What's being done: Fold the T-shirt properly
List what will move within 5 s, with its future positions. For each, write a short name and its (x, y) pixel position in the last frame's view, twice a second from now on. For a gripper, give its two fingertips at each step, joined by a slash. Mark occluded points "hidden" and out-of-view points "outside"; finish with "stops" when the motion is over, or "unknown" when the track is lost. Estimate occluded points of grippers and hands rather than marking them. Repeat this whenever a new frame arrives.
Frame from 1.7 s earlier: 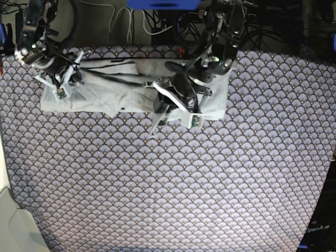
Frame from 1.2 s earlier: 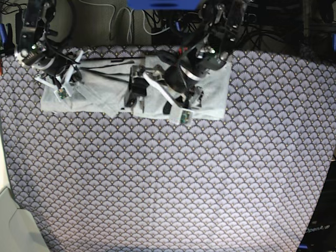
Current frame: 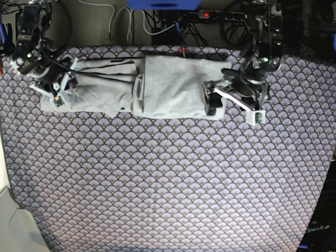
grey T-shirt with black lettering: (138, 88) (138, 88) (138, 88) (138, 88) (138, 88) (139, 88) (143, 88) (152, 88) (164, 88) (173, 88) (178, 88)
robot's left gripper: (238, 110)/(206, 113) (239, 118)/(207, 120) (238, 116)/(207, 118) (238, 117)/(207, 120) (238, 117)/(207, 120) (238, 117)/(207, 119) (238, 116)/(207, 119) (239, 117)/(216, 118) (267, 113)/(256, 116) (275, 109)/(264, 113) (275, 109)/(264, 112)
robot's right gripper: (76, 82)/(69, 86) (67, 95)/(60, 99) (51, 97)/(39, 102) (57, 87)/(45, 91) (59, 89)/(46, 92) (56, 90)/(54, 91) (56, 95)/(54, 95) (88, 90)/(86, 91) (133, 94)/(132, 95) (172, 89)/(170, 91) (199, 94)/(198, 95)

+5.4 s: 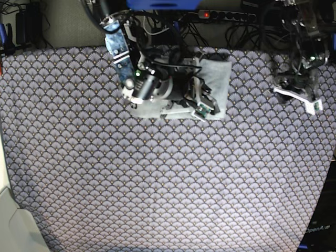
robot's left gripper: (289, 98)/(279, 102) (292, 97)/(282, 101) (292, 95)/(282, 99) (287, 95)/(278, 100) (288, 90)/(278, 95) (288, 90)/(278, 94) (288, 90)/(278, 94) (288, 90)/(278, 94) (288, 90)/(278, 94) (288, 89)/(278, 94) (281, 87)/(271, 91)
robot's right gripper: (207, 90)/(206, 92) (218, 87)/(213, 96) (215, 105)/(208, 117) (205, 102)/(197, 116) (212, 98)/(203, 114) (209, 104)/(201, 119) (214, 111)/(212, 113) (218, 112)/(217, 114) (221, 108)/(216, 116) (231, 119)/(225, 129) (124, 124)/(123, 125)

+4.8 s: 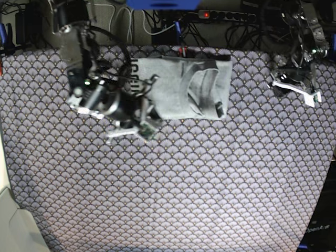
grey T-shirt with black lettering: (180, 88) (180, 88) (180, 89) (179, 92) (178, 94) (173, 100) (167, 109) (165, 112) (165, 112) (165, 114) (163, 120)
robot's left gripper: (285, 90)/(276, 95) (254, 78)/(253, 78) (228, 59)/(228, 59) (216, 70)/(216, 70) (214, 84)/(214, 84) (211, 106)/(211, 106) (196, 133)/(196, 133) (199, 154)/(199, 154) (223, 148)/(223, 148) (201, 140)/(201, 140) (179, 163)/(179, 163)
robot's right gripper: (162, 121)/(159, 125) (106, 124)/(105, 125) (107, 117)/(106, 118) (107, 111)/(106, 112) (107, 106)/(106, 107) (104, 94)/(103, 95) (104, 79)/(104, 80) (103, 72)/(102, 72) (84, 93)/(83, 94) (123, 99)/(122, 100) (131, 78)/(130, 78)

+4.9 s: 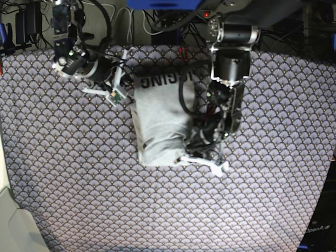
robot's left gripper: (186, 159)/(186, 160) (206, 186)/(206, 187) (255, 141)/(255, 141) (258, 127)/(258, 127) (259, 128)/(259, 128) (259, 126)/(258, 126) (263, 123)/(263, 123) (262, 117)/(262, 117) (269, 106)/(269, 106) (251, 60)/(250, 60) (214, 11)/(214, 11)
robot's right gripper: (130, 82)/(129, 83) (112, 98)/(111, 99) (160, 99)/(159, 100) (167, 97)/(166, 98) (161, 112)/(160, 112) (162, 123)/(161, 124) (169, 129)/(168, 130) (170, 149)/(169, 149) (148, 117)/(147, 118) (120, 71)/(119, 72) (64, 52)/(63, 53)

